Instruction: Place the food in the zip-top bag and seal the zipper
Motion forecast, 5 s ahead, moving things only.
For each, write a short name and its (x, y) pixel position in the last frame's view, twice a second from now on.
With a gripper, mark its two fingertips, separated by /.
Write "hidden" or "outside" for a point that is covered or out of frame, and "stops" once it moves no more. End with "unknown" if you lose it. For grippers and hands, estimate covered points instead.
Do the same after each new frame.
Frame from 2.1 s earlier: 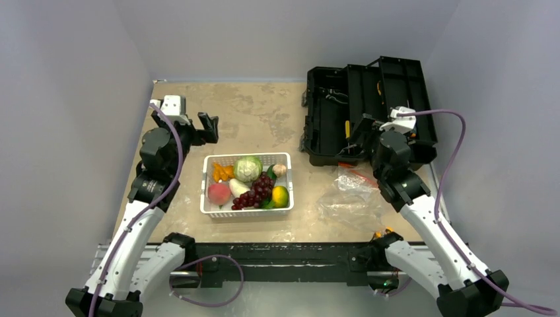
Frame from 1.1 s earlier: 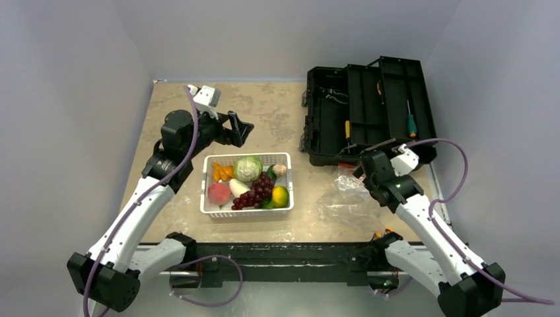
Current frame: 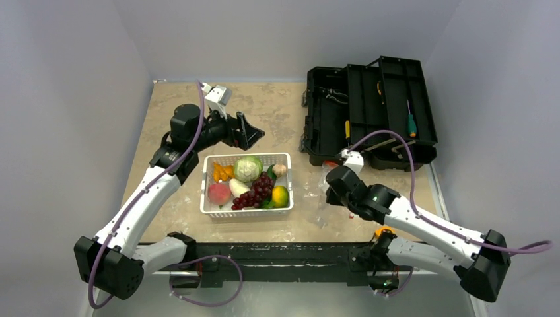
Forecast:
clear zip-top bag with orange zipper: (326, 194) (309, 185) (308, 181) (307, 181) (306, 177) (305, 174) (308, 175) (312, 177) (312, 178) (316, 180) (313, 182)
robot's left gripper: (245, 124)/(263, 132) (255, 126)/(269, 136) (269, 131)/(281, 138) (281, 147)/(295, 149) (290, 156)/(294, 158) (293, 157)/(293, 157) (298, 164)/(298, 164) (301, 168)/(301, 168) (303, 170)/(303, 170) (299, 168)/(310, 179) (288, 158)/(302, 166)
robot's right gripper: (327, 191)/(327, 191) (304, 176)/(304, 176) (301, 177)/(301, 177) (299, 180)/(299, 180) (298, 182)/(298, 182) (294, 193)/(314, 178) (304, 168)/(332, 160) (312, 165)/(333, 162) (320, 168)/(327, 166) (324, 166)/(324, 166) (316, 172)/(316, 172)

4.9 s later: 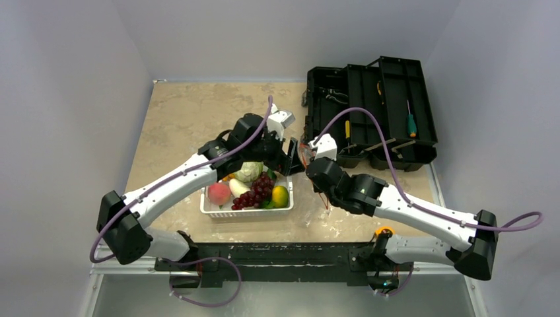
clear zip-top bag with orange zipper: (313, 182) (311, 184) (311, 184) (312, 184) (331, 188) (330, 190) (324, 192) stops
robot's left gripper: (289, 160)/(304, 168) (288, 160)/(303, 166) (290, 160)/(299, 164) (299, 166)/(299, 166) (308, 173)/(308, 173) (300, 175)/(310, 178) (257, 175)/(279, 180) (242, 186)/(264, 195) (250, 188)/(264, 195) (257, 192)/(264, 195) (254, 187)/(257, 188)
robot's right gripper: (316, 172)/(316, 172) (306, 175)/(306, 175) (306, 173)/(306, 173) (315, 169)/(315, 169) (350, 162)/(350, 162) (333, 168)/(333, 168) (319, 174)/(319, 174) (316, 177)/(316, 177) stops

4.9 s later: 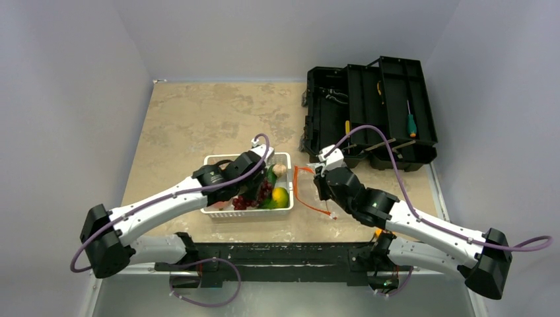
clear zip-top bag with orange zipper: (321, 194) (321, 194) (321, 194) (321, 194) (321, 194) (321, 194) (320, 194) (319, 194) (317, 193) (322, 194) (331, 186)
bunch of dark red grapes: (254, 194) (254, 194) (287, 196) (298, 197) (302, 195) (305, 195) (311, 208) (313, 208) (313, 205) (319, 203) (326, 193)
robot's left gripper: (255, 189)/(258, 190) (256, 181)/(259, 182) (290, 184)/(293, 185) (311, 182)/(313, 183) (308, 178)/(310, 178) (312, 176)/(318, 174) (292, 182)/(305, 181) (292, 204)/(303, 207) (297, 194)/(302, 195) (314, 188)/(314, 188) (314, 170)/(314, 170)
robot's right gripper: (315, 179)/(315, 179) (314, 179)/(314, 179) (315, 179)/(315, 179) (313, 180)/(313, 180) (313, 182)/(313, 182) (312, 182)/(312, 182) (312, 182)/(312, 182) (313, 181)/(313, 181) (317, 179)/(317, 179) (318, 176)/(318, 176) (333, 168)/(333, 168)

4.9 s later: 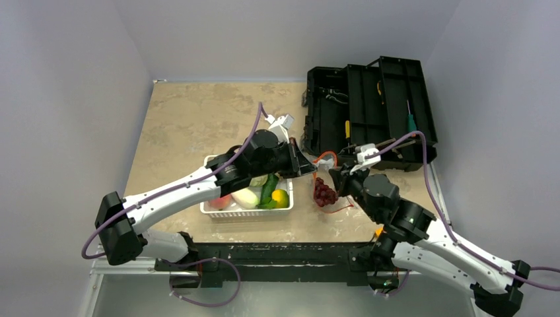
robot's left gripper: (316, 169)/(316, 169) (302, 172)/(309, 172) (307, 208)/(317, 209) (322, 181)/(322, 181) (320, 188)/(320, 188) (317, 191)/(317, 191) (313, 187)/(313, 187) (307, 187)/(315, 188) (255, 182)/(276, 184) (231, 193)/(254, 186) (240, 196)/(253, 188)
robot's right gripper: (330, 170)/(330, 170) (336, 165)/(336, 165) (330, 168)/(330, 168) (341, 165)/(341, 165) (342, 164)/(342, 164) (336, 167)/(336, 167) (342, 164)/(342, 164) (337, 168)/(337, 168) stops

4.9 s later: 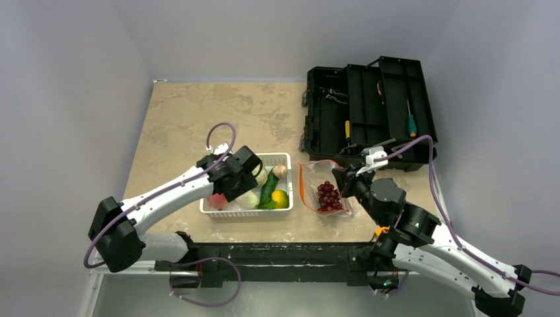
white radish with green leaves: (251, 200) (252, 200) (253, 200) (257, 197) (279, 198) (314, 204) (327, 206) (323, 208) (328, 205) (319, 196) (316, 192)
robot's left gripper: (239, 195)/(251, 187) (245, 204)/(257, 193) (246, 206)/(256, 196) (238, 195)/(248, 187) (270, 190)/(278, 187) (319, 205)/(325, 202) (325, 205)/(330, 196) (319, 208)/(325, 200) (324, 207)/(329, 197) (313, 196)/(320, 183) (302, 191)/(315, 178)

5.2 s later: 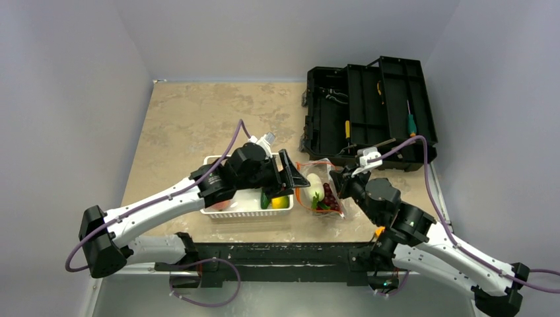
robot's left gripper: (294, 191)/(308, 184) (296, 200)/(305, 198) (315, 184)/(315, 184) (314, 194)/(314, 194) (302, 195)/(312, 195) (257, 191)/(276, 191) (257, 192)/(275, 193) (269, 192)/(288, 193) (273, 194)/(292, 195) (264, 191)/(286, 192) (270, 198)/(283, 199)
robot's right gripper: (330, 171)/(330, 171) (330, 171)/(330, 171) (342, 159)/(342, 159) (332, 168)/(332, 168) stops

